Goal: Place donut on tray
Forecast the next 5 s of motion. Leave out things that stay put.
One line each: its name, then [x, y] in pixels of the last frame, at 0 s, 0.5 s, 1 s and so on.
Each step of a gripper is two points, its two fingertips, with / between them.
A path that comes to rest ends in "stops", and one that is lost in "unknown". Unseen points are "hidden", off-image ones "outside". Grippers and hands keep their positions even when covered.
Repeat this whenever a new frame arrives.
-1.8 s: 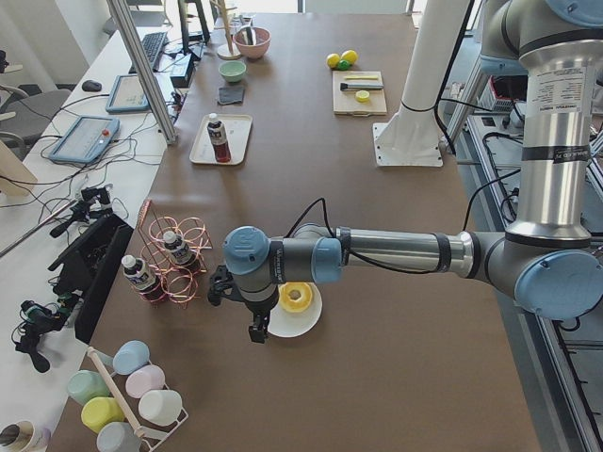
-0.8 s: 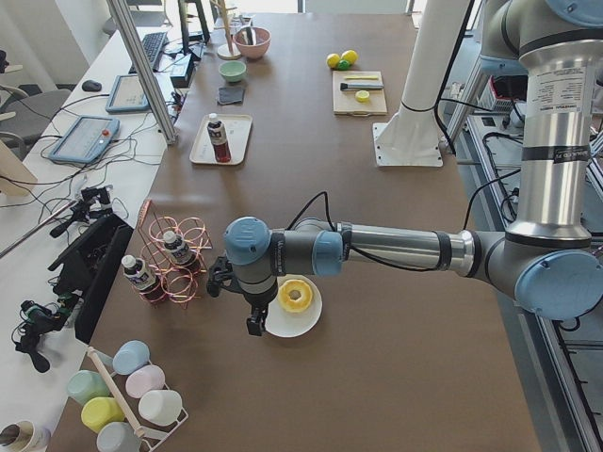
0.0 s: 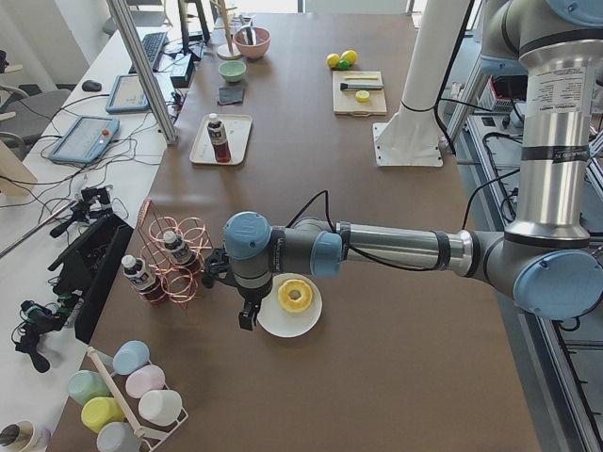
yellow glazed donut: [295, 296] [295, 296] [295, 295] [295, 295] [296, 294] [303, 290] [296, 266] [287, 221] [285, 172] [289, 140] [295, 117]
white round plate: [288, 306] [288, 306] [288, 305] [288, 304] [289, 302] [294, 297] [287, 271] [281, 226] [282, 176] [286, 143] [293, 121]
robot's left gripper: [252, 321]/[264, 288] [247, 303]/[260, 271] [249, 331]/[261, 298] [264, 356]/[274, 325] [276, 356]/[286, 328] [286, 334]/[287, 331] [281, 307]/[281, 305] [273, 256]/[274, 255] [283, 201]/[283, 200] [295, 157]/[295, 156] [311, 124]/[311, 123]
robot's right gripper: outside outside outside [304, 0]/outside [303, 0]/outside [303, 0]/outside [303, 0]/outside [302, 1]/outside outside [297, 2]/outside [291, 18]/[295, 15]

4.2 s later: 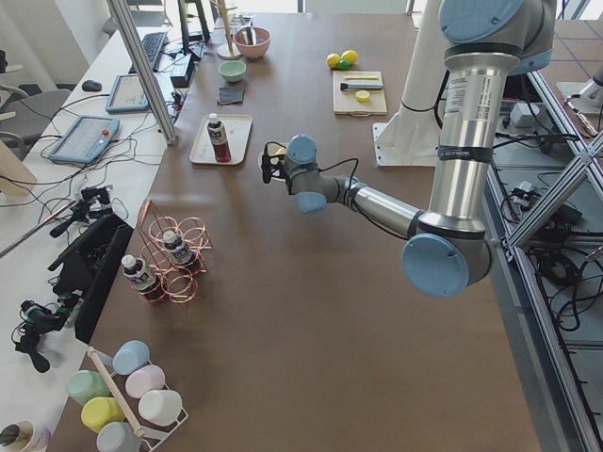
yellow glazed donut: [285, 154] [291, 132] [298, 109] [301, 98] stops
white round plate: [282, 158] [289, 135] [296, 112] [299, 102] stops
robot's left gripper: [287, 186]/[287, 184] [302, 143]/[302, 142] [313, 119]/[312, 118] [313, 114]/[313, 113] stops
robot's right gripper: outside [295, 7]/[296, 4] [290, 26]/[295, 24] [300, 50]/[308, 50] [313, 71]/[322, 70] [323, 84]/[330, 83] [323, 88]/[328, 87] [322, 89]/[327, 89] [321, 91]/[325, 90] [319, 93]/[324, 92] [320, 92]/[321, 92]

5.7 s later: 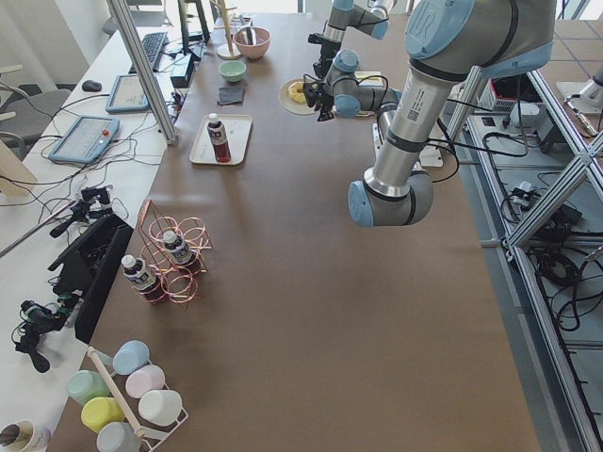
yellow glazed donut: [299, 92] [294, 89] [282, 91] [259, 99] [235, 107] [218, 115] [214, 121] stops
white round plate: [300, 97] [294, 94] [282, 96] [257, 104] [233, 113] [216, 120] [212, 126] stops
robot's left gripper: [317, 122]/[315, 114] [306, 140]/[303, 120] [290, 172]/[291, 149] [279, 215]/[285, 190] [278, 239]/[287, 213] [278, 243]/[287, 216] [278, 242]/[287, 215] [274, 250]/[284, 222] [262, 294]/[275, 265] [260, 327]/[275, 296] [263, 341]/[276, 306]
robot's right gripper: [317, 89]/[318, 89] [316, 89]/[316, 89] [298, 90]/[298, 90] [274, 95]/[275, 95] [250, 109]/[251, 109] [235, 121]/[236, 121] [232, 125]/[234, 125] [230, 113]/[244, 112] [242, 81]/[255, 76] [266, 37]/[274, 30] [287, 9]/[291, 0]

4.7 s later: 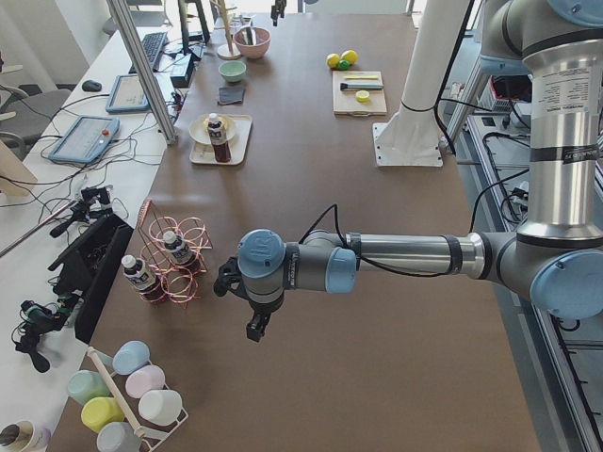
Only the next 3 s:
robot's left gripper: [261, 335]/[276, 302] [264, 342]/[275, 307] [266, 345]/[275, 309] [268, 347]/[277, 311] stops
robot's right gripper: [276, 22]/[282, 14] [293, 6]/outside [299, 5]/outside stops

